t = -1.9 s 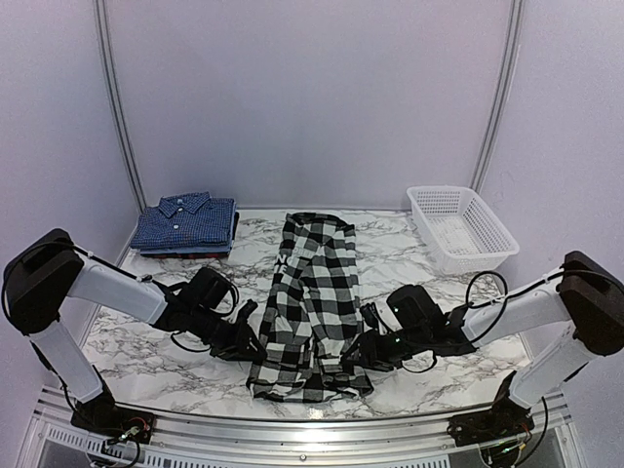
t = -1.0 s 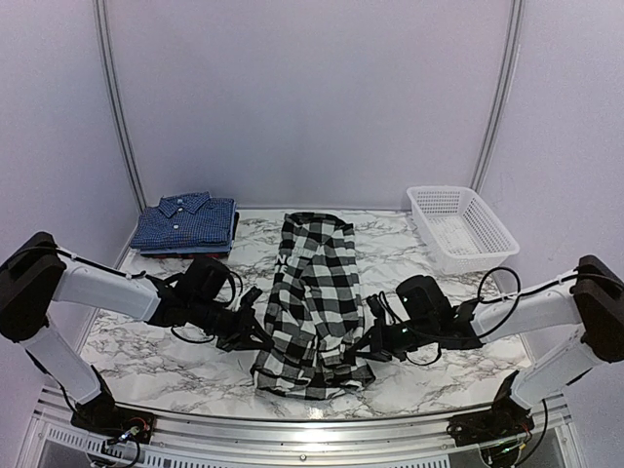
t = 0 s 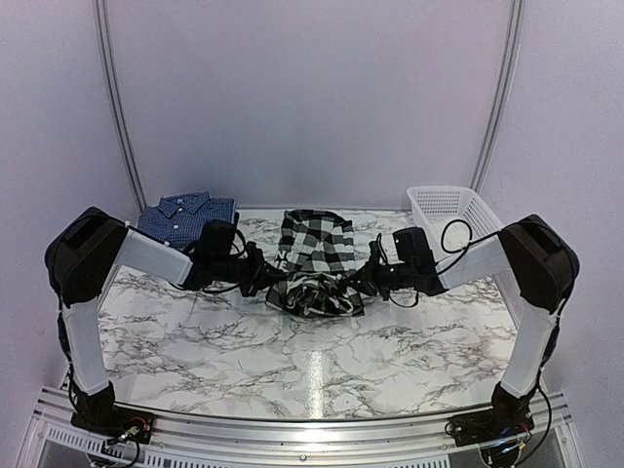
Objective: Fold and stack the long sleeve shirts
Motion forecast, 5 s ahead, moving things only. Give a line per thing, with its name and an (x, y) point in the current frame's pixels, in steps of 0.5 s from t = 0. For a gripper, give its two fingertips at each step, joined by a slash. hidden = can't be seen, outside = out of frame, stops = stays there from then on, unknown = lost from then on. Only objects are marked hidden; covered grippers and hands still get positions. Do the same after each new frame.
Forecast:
black and white plaid shirt: (316, 265) (316, 265) (312, 286) (311, 293) (312, 289) stops
robot's left gripper: (285, 277)/(285, 277) (280, 288)/(280, 288) (278, 324)/(278, 324) (280, 325)/(280, 325) (273, 306)/(280, 293) (270, 308)/(282, 287) stops
robot's right gripper: (346, 282)/(346, 282) (345, 285)/(345, 285) (344, 310)/(344, 310) (347, 307)/(349, 309) (346, 293)/(355, 304) (347, 284)/(362, 295) (334, 311)/(356, 302) (324, 348)/(349, 320) (320, 335)/(344, 309) (325, 304)/(334, 296) (315, 277)/(325, 270)

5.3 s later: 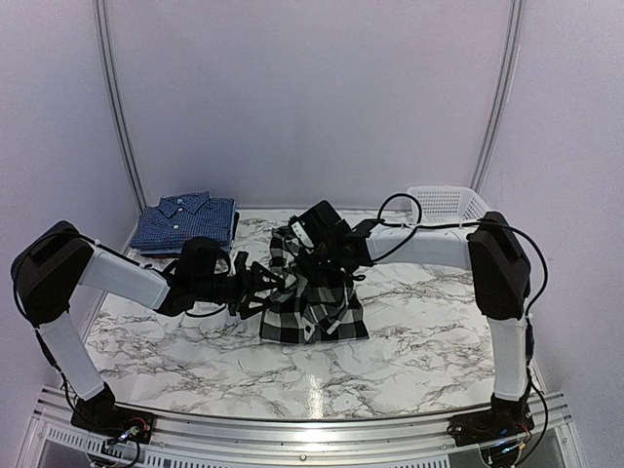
robot's left gripper: (271, 303)/(283, 282) (271, 290)/(283, 273) (268, 294)/(280, 277) (261, 289)/(274, 273) (282, 307)/(286, 304) (276, 325)/(279, 323) stops
robot's right gripper: (304, 267)/(322, 254) (310, 254)/(332, 241) (354, 265)/(377, 256) (363, 321)/(373, 318) (330, 316)/(338, 316) (327, 279)/(337, 282) (336, 263)/(347, 266) (331, 295)/(335, 295) (311, 296)/(319, 297) (314, 289)/(324, 292) (316, 279)/(326, 281)

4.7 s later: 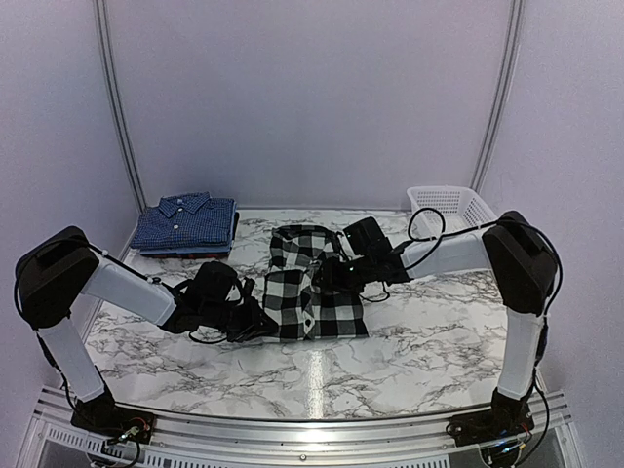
robot's left gripper: (275, 329)/(277, 327) (275, 325)/(279, 323) (298, 280)/(307, 278) (282, 286)/(291, 285) (280, 285)/(290, 283) (296, 281)/(307, 279) (301, 284)/(317, 283) (300, 281)/(309, 281) (298, 277)/(306, 276) (302, 280)/(309, 279) (303, 278)/(308, 278)
robot's right gripper: (314, 281)/(327, 284) (325, 288)/(332, 289) (325, 281)/(335, 282) (310, 250)/(326, 252) (315, 267)/(324, 267) (331, 276)/(331, 276) (332, 275)/(332, 275) (330, 276)/(330, 276) (320, 261)/(320, 261) (308, 261)/(313, 263) (317, 252)/(322, 253)

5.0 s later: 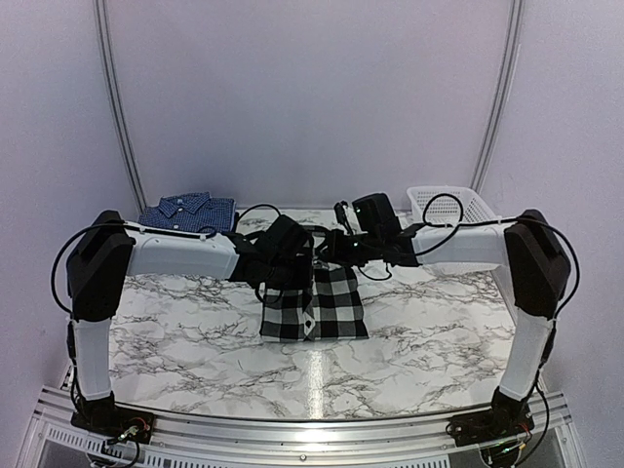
robot's left gripper: (303, 278)/(308, 278) (296, 277)/(302, 276) (291, 278)/(297, 278) (291, 278)/(297, 277) (290, 280)/(296, 279) (290, 281)/(296, 280) (301, 282)/(306, 281) (302, 281)/(308, 280) (286, 268)/(291, 266) (279, 269)/(286, 267) (272, 269)/(279, 267)
robot's right gripper: (317, 252)/(322, 253) (322, 281)/(322, 281) (312, 293)/(313, 293) (308, 292)/(314, 295) (304, 277)/(309, 280) (302, 274)/(311, 280) (311, 262)/(321, 270) (326, 254)/(334, 258) (335, 273)/(339, 275) (333, 264)/(338, 266) (290, 267)/(295, 269)

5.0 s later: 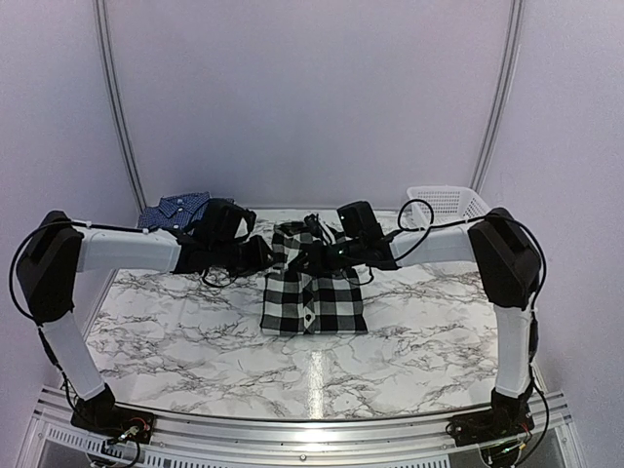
robot's left gripper: (271, 263)/(278, 260) (279, 320)/(285, 319) (275, 325)/(281, 323) (271, 318)/(277, 316) (262, 325)/(271, 322) (261, 326)/(270, 323) (262, 330)/(271, 327) (258, 335)/(268, 331) (265, 336)/(272, 332) (266, 335)/(269, 334) (268, 335)/(268, 335)
robot's right gripper: (291, 266)/(296, 268) (307, 282)/(311, 284) (305, 281)/(309, 283) (312, 309)/(316, 311) (354, 316)/(359, 317) (368, 327)/(374, 328) (364, 331)/(369, 332) (363, 329)/(369, 330) (360, 328)/(367, 330) (359, 329)/(367, 330) (360, 330)/(360, 330)

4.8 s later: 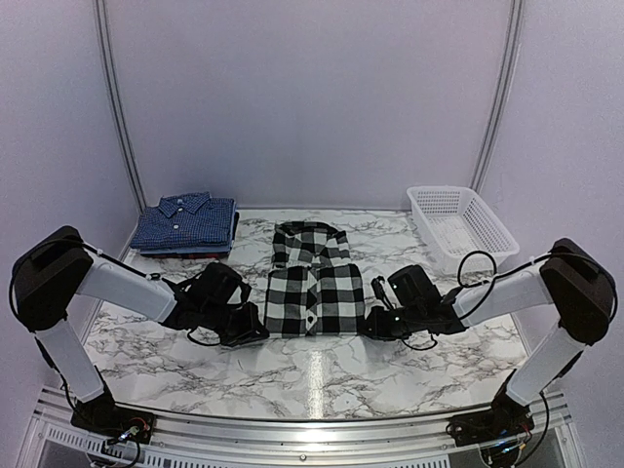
black and white plaid shirt: (314, 282) (310, 277) (306, 272) (304, 270) (315, 282) (320, 290) stops
robot's left gripper: (268, 335)/(268, 335) (266, 328)/(266, 328) (251, 303)/(251, 303) (262, 253)/(262, 253) (267, 270)/(268, 270) (259, 262)/(269, 255) (289, 305)/(291, 304) (278, 316)/(279, 315) (273, 309)/(275, 308) (261, 309)/(270, 305) (261, 304)/(279, 296)
robot's right gripper: (359, 330)/(362, 331) (360, 330)/(360, 330) (352, 294)/(352, 294) (331, 246)/(331, 246) (347, 254)/(347, 254) (356, 250)/(369, 255) (345, 286)/(349, 286) (343, 290)/(349, 291) (342, 269)/(347, 270) (347, 254)/(353, 256) (357, 285)/(364, 286)

